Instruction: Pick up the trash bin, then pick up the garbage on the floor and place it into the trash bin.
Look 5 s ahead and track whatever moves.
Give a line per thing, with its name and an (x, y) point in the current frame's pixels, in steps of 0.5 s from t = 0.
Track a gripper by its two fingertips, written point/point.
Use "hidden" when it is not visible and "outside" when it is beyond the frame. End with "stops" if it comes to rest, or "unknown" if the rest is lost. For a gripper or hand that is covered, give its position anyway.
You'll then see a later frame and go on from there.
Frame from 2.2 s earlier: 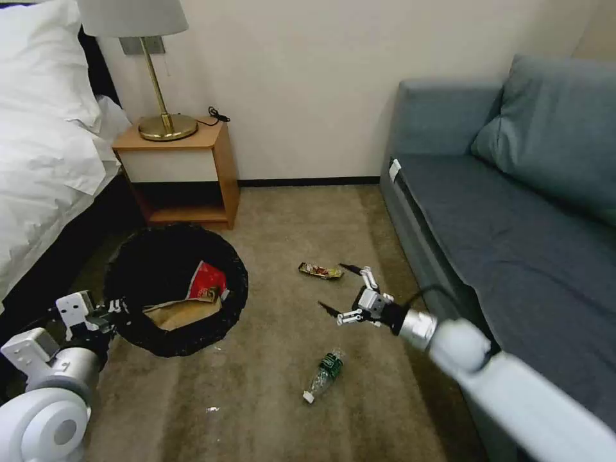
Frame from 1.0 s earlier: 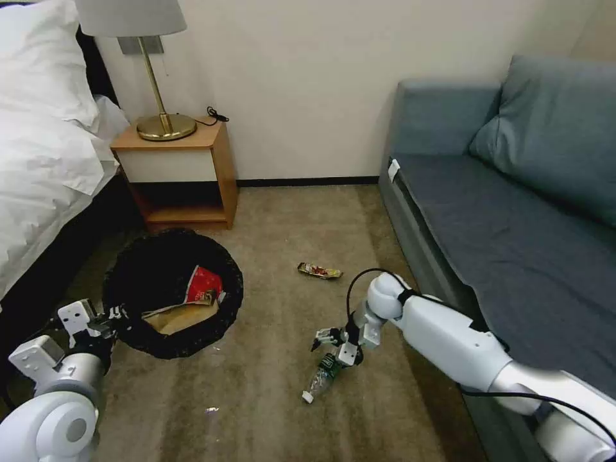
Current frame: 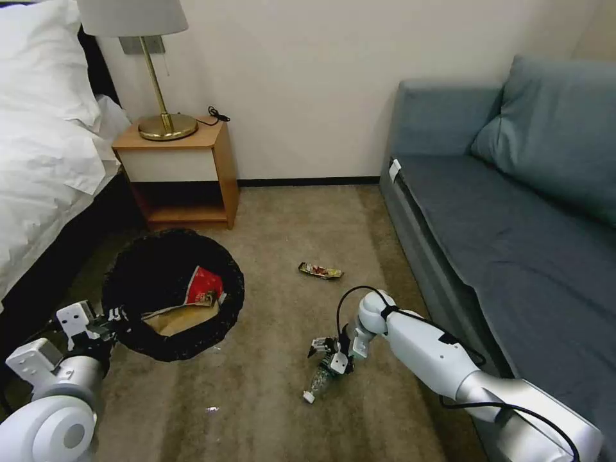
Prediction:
trash bin with black liner: (173, 295) (174, 294) (175, 293) (175, 293) (179, 294) (182, 295) (184, 295) (186, 295) (186, 295) (185, 293) (183, 292)
clear plastic bottle with green label: (324, 375) (324, 376) (324, 376) (323, 376) (305, 306) (286, 235) (246, 209) (176, 250) (172, 268) (183, 288) (190, 309)
robot's left gripper: (123, 300)/(123, 300) (124, 300)/(125, 300) (124, 299)/(124, 299) (124, 297)/(124, 297) (125, 296)/(125, 296) (128, 298)/(129, 298) (134, 300)/(135, 299) (135, 299)/(136, 299) (135, 297)/(135, 296) (136, 295)/(136, 295) (127, 295)/(128, 295)
robot's right gripper: (309, 356)/(337, 374) (312, 361)/(340, 379) (314, 358)/(337, 373) (323, 366)/(331, 372) (340, 324)/(343, 329) (373, 202)/(369, 209) (235, 222)/(231, 231) (177, 260)/(174, 270) (184, 270)/(180, 283) (195, 260)/(183, 303) (222, 208)/(198, 265)

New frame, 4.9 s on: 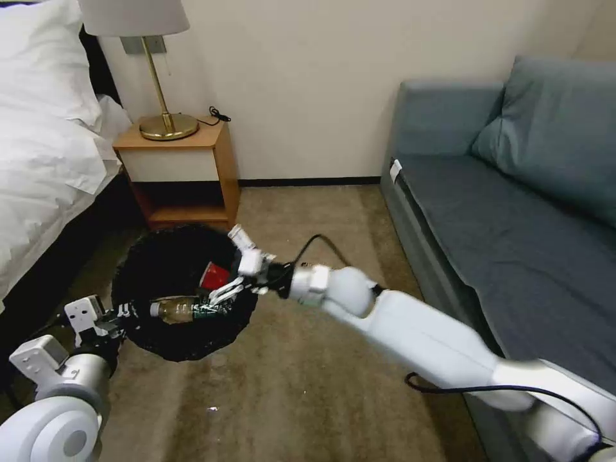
trash bin with black liner: (184, 292) (178, 292) stops
yellow snack wrapper: (321, 271) (321, 271) (321, 271) (320, 274) (320, 281) (320, 289) (320, 299) (321, 310) (322, 322) (323, 335) (325, 348)
robot's left gripper: (132, 295)/(133, 295) (117, 298)/(118, 298) (117, 297)/(118, 297) stops
robot's right gripper: (204, 228)/(184, 283) (367, 167)/(322, 176) (399, 248)/(356, 256) (384, 264)/(343, 275) (380, 263)/(340, 274) (371, 266)/(332, 279) (368, 268)/(329, 282) (361, 272)/(323, 288) (355, 280)/(317, 299) (349, 290)/(313, 312) (339, 294)/(305, 320)

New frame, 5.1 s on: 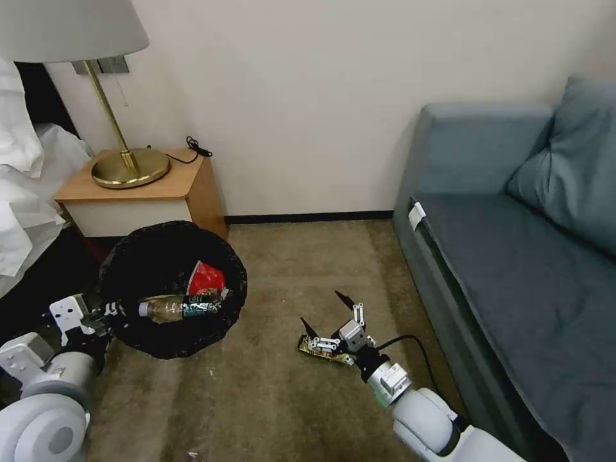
trash bin with black liner: (173, 290) (177, 291) (180, 291) (181, 296) (180, 298) (179, 298) (180, 298) (182, 299) stops
clear plastic bottle with green label: (181, 307) (184, 307) (187, 308) (187, 313) (185, 314) (184, 316) (186, 315) stops
robot's left gripper: (121, 294)/(121, 294) (127, 291)/(128, 291) (129, 293)/(129, 293) (130, 300)/(131, 300) (128, 301)/(128, 301) (128, 303)/(128, 302) (129, 302)/(130, 302) stops
robot's right gripper: (337, 294)/(303, 321) (326, 306)/(320, 351) (317, 348)/(326, 392) (318, 349)/(331, 388) (320, 349)/(333, 385) (316, 335)/(329, 367) (321, 340)/(334, 372) (326, 331)/(338, 361) (328, 340)/(336, 360) (329, 348)/(330, 352) (340, 309)/(340, 309)

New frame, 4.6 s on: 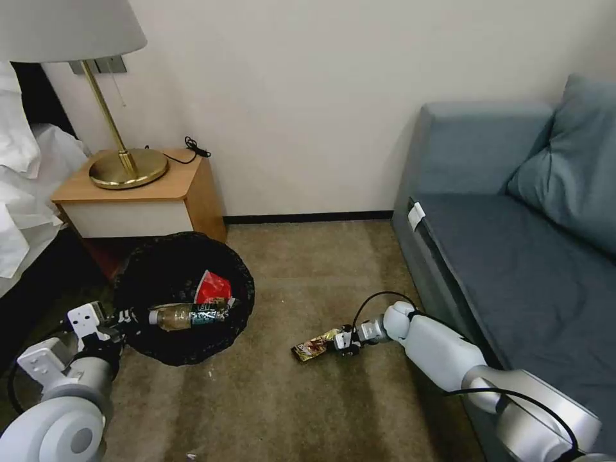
robot's right gripper: (328, 345)/(328, 345) (347, 293)/(346, 293) (351, 225)/(351, 226) (309, 232)/(309, 232) (344, 323)/(345, 340) (327, 328)/(336, 361) (324, 318)/(332, 349) (324, 321)/(333, 352) (328, 316)/(336, 346) (329, 322)/(337, 352) (330, 322)/(336, 352)

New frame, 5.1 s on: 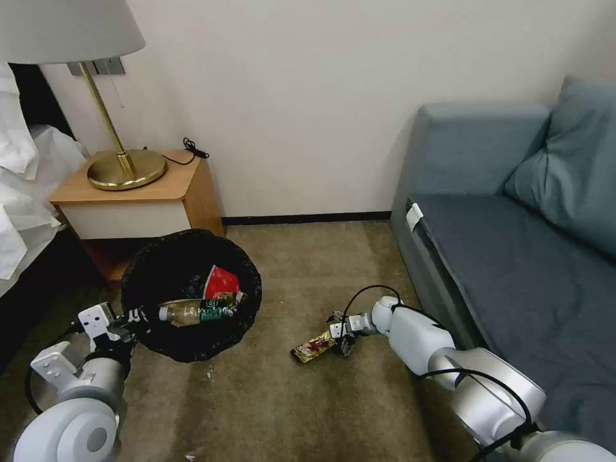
trash bin with black liner: (192, 295) (193, 295) (194, 294) (195, 293) (196, 293) (201, 296) (207, 300) (216, 302) stops
clear plastic bottle with green label: (198, 311) (200, 310) (201, 309) (201, 308) (202, 308) (206, 311) (211, 315) (219, 317) (222, 317) (222, 318) (224, 323)
yellow snack wrapper: (320, 345) (318, 346) (317, 329) (317, 312) (345, 287) (329, 223) (280, 178) (214, 222) (201, 258) (215, 281) (215, 308)
robot's left gripper: (142, 300)/(142, 300) (142, 299)/(143, 299) (144, 297)/(144, 297) (142, 297)/(142, 296) (145, 297)/(145, 296) (147, 297)/(147, 297) (159, 303)/(159, 303) (171, 305)/(172, 305) stops
robot's right gripper: (330, 322)/(336, 352) (332, 333)/(337, 355) (336, 343)/(337, 350) (334, 336)/(334, 336) (350, 301)/(350, 301) (379, 230)/(379, 230) (271, 213)/(271, 213) (213, 264)/(213, 264) (219, 289)/(219, 289) (229, 289)/(227, 298) (232, 264)/(226, 301)

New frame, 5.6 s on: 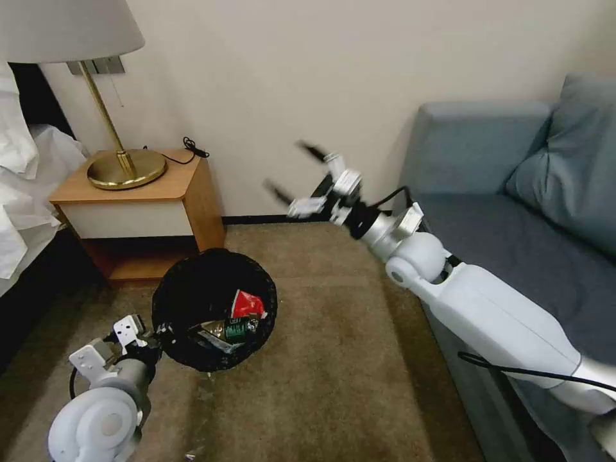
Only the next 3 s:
trash bin with black liner: (215, 310) (208, 339) (203, 344) stops
clear plastic bottle with green label: (227, 330) (220, 361) (215, 366) (211, 354) (209, 347) stops
yellow snack wrapper: (215, 340) (203, 369) (198, 371) (196, 362) (194, 356) stops
robot's left gripper: (172, 320)/(172, 320) (168, 357)/(168, 356) (164, 362)/(166, 361) (153, 367)/(172, 352) (108, 304)/(156, 289) (100, 245)/(159, 242) (115, 254)/(169, 250)
robot's right gripper: (297, 147)/(265, 189) (350, 161)/(311, 181) (355, 171)/(317, 192) (354, 183)/(317, 205) (371, 179)/(332, 198) (447, 226)/(402, 226) (463, 243)/(416, 244)

